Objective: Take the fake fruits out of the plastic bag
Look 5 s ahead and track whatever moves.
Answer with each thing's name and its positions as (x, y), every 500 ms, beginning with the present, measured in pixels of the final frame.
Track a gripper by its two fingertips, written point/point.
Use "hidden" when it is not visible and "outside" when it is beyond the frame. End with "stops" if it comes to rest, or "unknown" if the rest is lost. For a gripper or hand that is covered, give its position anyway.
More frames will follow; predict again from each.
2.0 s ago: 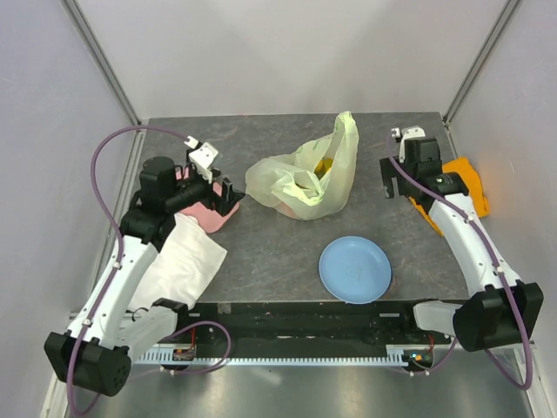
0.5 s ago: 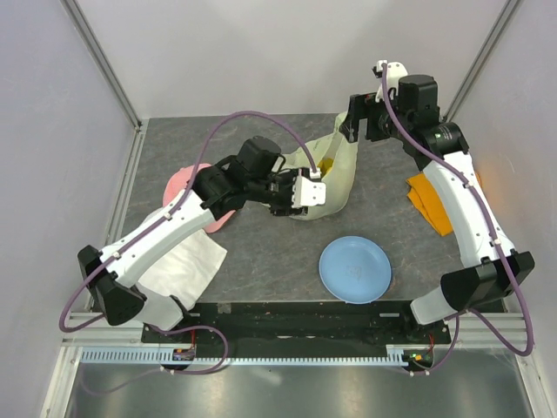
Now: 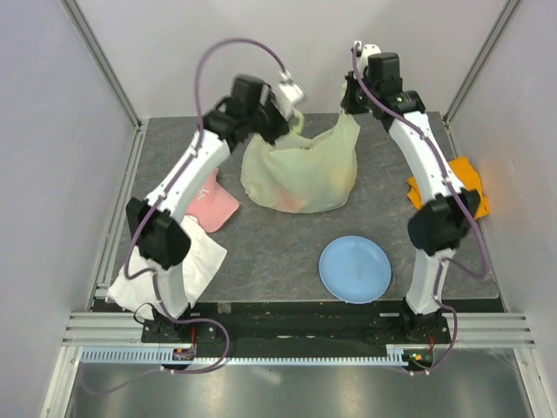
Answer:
light green plastic bag: (300, 167) (308, 125) (339, 130) (355, 142) (358, 145) (358, 145) (353, 150) (339, 166) (338, 169) (335, 167) (335, 163)
watermelon slice: (289, 200) (287, 169) hidden hidden hidden hidden hidden (307, 154) stops
orange-yellow lemon: (338, 178) (342, 151) hidden (370, 165) hidden hidden hidden hidden hidden (358, 172) (358, 172)
dark red apple: hidden hidden (355, 153) hidden hidden hidden hidden (339, 166) hidden (339, 169) (339, 169)
brown longan cluster: hidden hidden (346, 137) hidden hidden hidden hidden (321, 160) hidden (321, 160) (321, 160)
robot's left gripper: (289, 132)/(289, 132) (266, 51)/(266, 51) (257, 134)/(267, 141) (285, 110)/(305, 123) (276, 127)/(295, 143) (265, 140)/(285, 158) (263, 142)/(283, 159) (246, 152)/(268, 173) (231, 155)/(257, 171) (259, 145)/(280, 161) (286, 124)/(305, 139)
robot's right gripper: (344, 103)/(344, 103) (353, 44)/(353, 44) (365, 152)/(376, 149) (369, 141)/(396, 137) (392, 113)/(416, 121) (382, 124)/(401, 132) (366, 123)/(366, 123) (266, 140)/(266, 140) (245, 148)/(268, 140) (279, 128)/(303, 124) (305, 147)/(328, 146)

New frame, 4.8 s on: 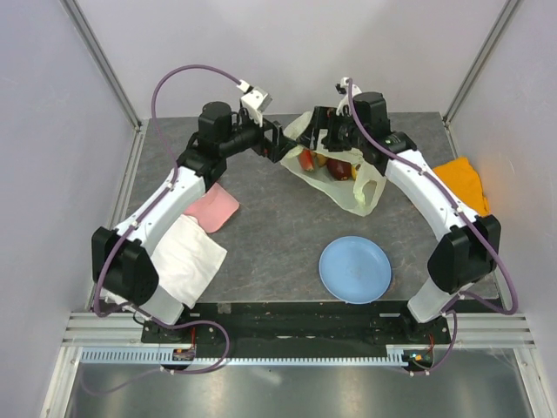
light green plastic bag: (335, 164) (335, 163) (336, 163) (327, 165) (320, 170) (318, 173) (319, 172) (320, 170) (318, 165) stops
yellow pear: hidden hidden hidden (332, 162) (326, 168) (323, 174) (324, 170) (328, 174) (341, 202) (343, 233) (341, 256)
watermelon slice: (305, 158) (305, 158) (305, 158) (298, 166) hidden hidden hidden hidden hidden hidden hidden
orange-yellow lemon: (358, 172) (358, 172) (358, 172) (353, 173) (346, 181) (342, 181) (343, 177) (345, 179) hidden hidden (342, 180)
dark red apple: (339, 169) (339, 169) (339, 169) (333, 173) (324, 184) (318, 187) (316, 185) (316, 185) (318, 185) hidden hidden
brown longan cluster: (321, 160) (321, 160) (321, 160) (316, 167) (307, 177) (303, 181) (303, 178) (302, 175) stops
robot's left gripper: (276, 126)/(297, 142) (280, 133)/(300, 151) (285, 142)/(303, 161) (287, 154)/(287, 154) (270, 190)/(272, 192) (274, 207)/(276, 210) (277, 205)/(279, 207) (278, 203)/(280, 205) (276, 199)/(278, 201) (275, 191)/(277, 194) (275, 192)/(277, 194)
robot's right gripper: (298, 141)/(321, 140) (313, 142)/(336, 142) (317, 157)/(332, 158) (334, 167)/(344, 166) (335, 167)/(356, 164) (318, 170)/(343, 166) (317, 168)/(328, 167) (322, 142)/(335, 140) (329, 196)/(339, 185) (333, 243)/(340, 233) (325, 249)/(331, 240)

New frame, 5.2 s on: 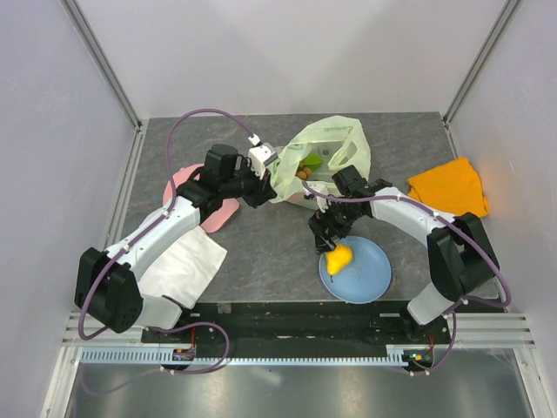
light green plastic bag: (320, 163) (319, 171) (313, 175) (310, 175) (310, 173) (312, 168) (314, 163) stops
watermelon slice: hidden hidden hidden (291, 185) (297, 180) (312, 169) (328, 185) (345, 253) (357, 243) stops
robot's left gripper: (274, 192)/(276, 194) (275, 201)/(275, 201) (271, 206)/(271, 206) (266, 204)/(266, 204) (265, 202)/(265, 202) (267, 182)/(267, 182) (269, 178)/(269, 178) stops
robot's right gripper: (317, 252)/(328, 236) (309, 163)/(318, 148) (303, 182)/(308, 177) (293, 198)/(305, 189) (297, 192)/(300, 189) (329, 190)/(332, 186) (348, 165)/(352, 159) (363, 255)/(364, 250) (374, 252)/(376, 248) (373, 254)/(375, 249) (367, 255)/(374, 239)

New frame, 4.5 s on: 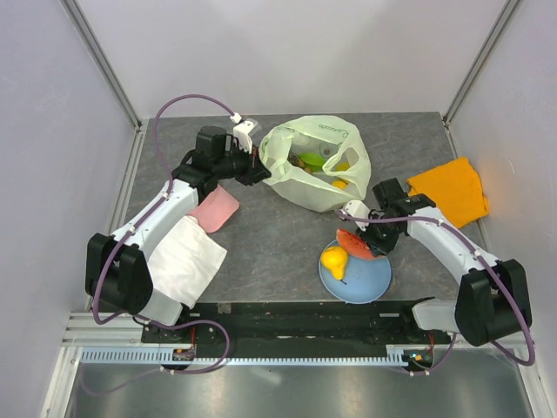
light green plastic bag: (316, 162) (316, 162) (315, 163) (315, 165) (314, 169) (315, 173) (314, 177) (315, 172) stops
yellow-green mango: (344, 172) hidden hidden hidden hidden (345, 176) (339, 174) (329, 163) (326, 159) hidden hidden
brown longan cluster: (301, 165) (301, 165) (301, 165) (301, 168) (300, 175) (301, 179) (302, 181) (300, 177) stops
robot's left gripper: (271, 174)/(271, 174) (271, 174)/(271, 174) (271, 176)/(271, 176) (271, 179)/(271, 179) (267, 194)/(267, 194) (266, 204)/(266, 204) (267, 205)/(267, 205) (268, 201)/(268, 201) stops
robot's right gripper: (373, 254)/(375, 249) (367, 256)/(375, 238) (359, 209)/(371, 182) (318, 159)/(332, 147) (320, 173)/(326, 169) (335, 185)/(358, 173) (331, 181)/(354, 171) (331, 164)/(339, 161) (329, 181)/(342, 173) (321, 190)/(342, 178) (328, 197)/(348, 183)

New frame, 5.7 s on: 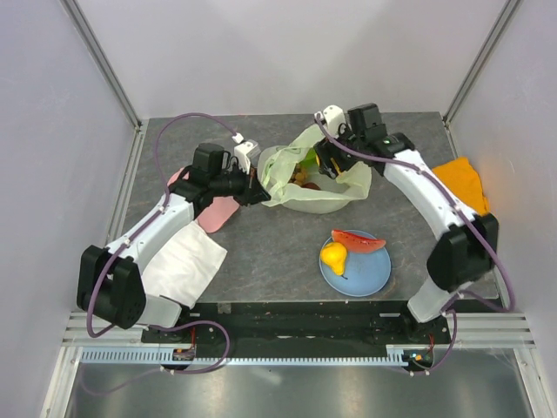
light green plastic bag: (316, 169) (314, 165) (316, 165) (316, 165) (315, 167) (313, 172) (308, 180) (307, 183) (308, 183) (309, 178) (312, 174)
orange-yellow lemon: (329, 163) (345, 196) (371, 243) (382, 262) (375, 263) stops
dark red apple: (310, 189) hidden hidden hidden hidden (310, 190) (309, 194) (299, 204) (299, 199) (300, 196) (302, 194)
green starfruit: (309, 159) (306, 157) (306, 157) (306, 157) (307, 157) (308, 158) hidden (310, 170) (309, 171) hidden hidden
robot's left gripper: (270, 197)/(270, 197) (271, 189)/(271, 189) (270, 187)/(270, 187) (269, 186)/(269, 186) (269, 189)/(269, 189) (265, 199)/(265, 199) (257, 216)/(257, 216) (252, 224)/(252, 224) (257, 222)/(257, 222) (261, 219)/(261, 219) (266, 210)/(266, 210)
robot's right gripper: (321, 170)/(336, 156) (346, 215)/(354, 193) (377, 274)/(381, 252) (379, 273)/(383, 251) (386, 237)/(395, 206) (326, 176)/(334, 166) (313, 169)/(326, 159) (321, 200)/(336, 190) (322, 170)/(339, 161) (325, 159)/(329, 158) (327, 158)/(336, 153)

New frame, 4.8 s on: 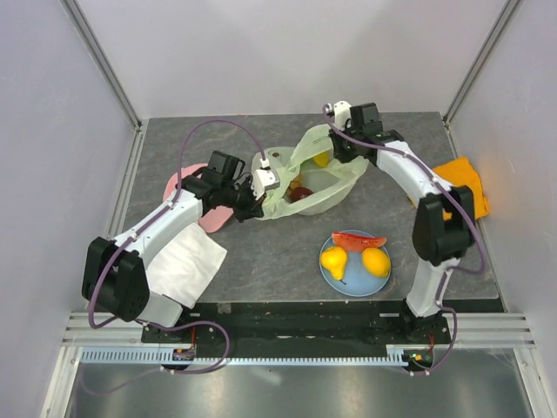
light green plastic bag: (310, 175) (314, 173) (308, 171) (305, 169) (307, 168) (302, 168) (300, 167) (308, 159) (308, 154) stops
yellow-green mango: (321, 158) (315, 156) (317, 153) (316, 150) (315, 146) (307, 146) (303, 142) (307, 128) (340, 183) (371, 266) (352, 275)
dark red apple: (301, 196) (302, 193) (301, 188) (299, 181) (301, 184) (296, 182) (294, 180) (299, 179) stops
brown longan cluster: (295, 185) (296, 181) (298, 179) (296, 176) (296, 174) (294, 174) stops
robot's left gripper: (263, 215)/(263, 215) (272, 200)/(272, 200) (274, 203)/(274, 203) (274, 204)/(274, 204) (274, 205)/(274, 205) (275, 205)/(275, 205) (276, 207)/(276, 207) (274, 197)/(274, 197) (273, 188)/(273, 188) stops
robot's right gripper: (334, 156)/(336, 155) (319, 164)/(327, 160) (307, 155)/(327, 146) (310, 155)/(329, 144) (305, 147)/(321, 135) (297, 148)/(315, 136) (301, 144)/(311, 136) (305, 138)/(317, 129) (340, 181)/(349, 168) (378, 277)/(376, 258) (366, 279)/(357, 262)

